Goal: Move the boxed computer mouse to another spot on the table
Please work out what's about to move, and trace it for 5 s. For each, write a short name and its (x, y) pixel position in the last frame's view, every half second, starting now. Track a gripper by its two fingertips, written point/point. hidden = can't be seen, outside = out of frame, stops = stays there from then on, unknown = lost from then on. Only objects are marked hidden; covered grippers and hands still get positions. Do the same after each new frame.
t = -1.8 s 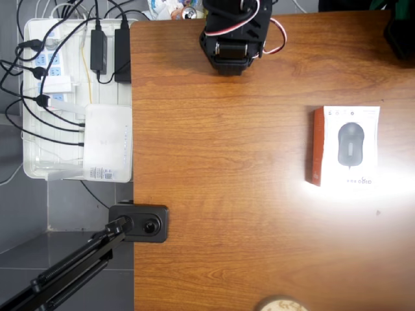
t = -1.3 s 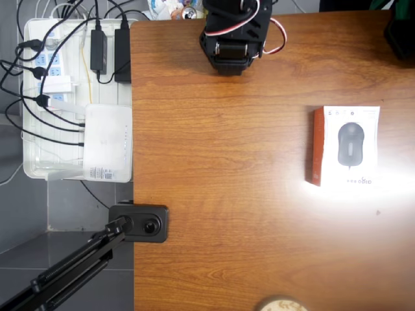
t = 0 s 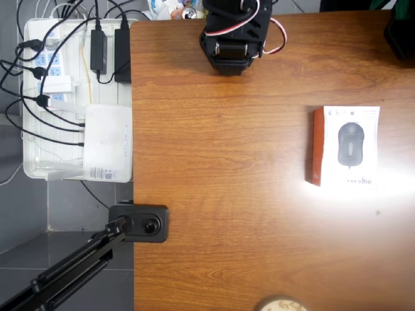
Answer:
boxed computer mouse: (346, 146) (346, 146) (346, 146) (346, 146) (346, 146) (348, 148) (351, 150) (386, 162) (386, 162) (389, 163) (367, 183)
black robot gripper: outside outside outside outside (346, 187)/(391, 176) (335, 167)/(387, 164) (322, 142)/(383, 148) (350, 155)/(375, 156) (340, 150)/(408, 154) (350, 154)/(411, 156) (335, 171)/(386, 174)

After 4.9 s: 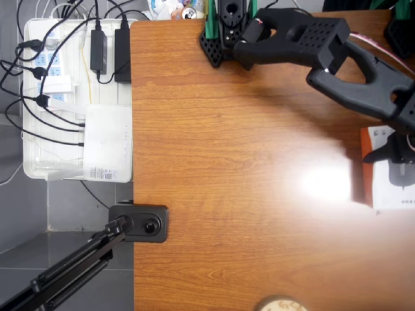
boxed computer mouse: (399, 167) (241, 250) (188, 135) (192, 135) (196, 134) stops
black robot gripper: (363, 160)/(414, 157) (224, 213)/(272, 242) (182, 112)/(208, 151) (178, 109)/(208, 163) (173, 107)/(209, 174) outside outside outside outside outside outside

